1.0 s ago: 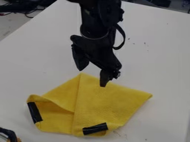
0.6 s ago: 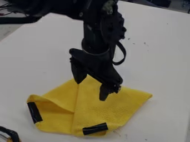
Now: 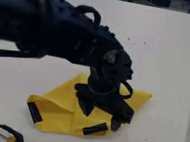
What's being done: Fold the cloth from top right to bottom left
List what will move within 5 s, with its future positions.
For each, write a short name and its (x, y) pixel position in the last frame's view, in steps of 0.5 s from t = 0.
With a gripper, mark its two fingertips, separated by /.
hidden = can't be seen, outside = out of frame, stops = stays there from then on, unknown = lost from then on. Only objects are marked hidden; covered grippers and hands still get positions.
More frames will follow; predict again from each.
yellow cloth with black tape: (88, 106) (88, 106) (88, 106) (88, 107) (88, 107) (88, 107) (88, 107) (88, 107) (87, 107) (85, 106) (91, 97)
black robot gripper: (87, 116)/(114, 131) (87, 125)/(113, 137) (88, 132)/(114, 141) (93, 134)/(106, 139) (90, 132)/(101, 138) (81, 125)/(104, 138) (84, 124)/(108, 140) (91, 128)/(108, 139) (97, 125)/(104, 129) (98, 110)/(103, 113) (98, 85)/(102, 87)

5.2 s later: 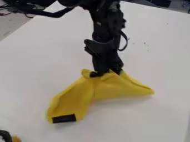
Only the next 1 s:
yellow cloth with black tape: (94, 92) (90, 72) (88, 69)
black robot gripper: (97, 74)/(102, 76) (85, 56)/(89, 58) (84, 56)/(88, 58)

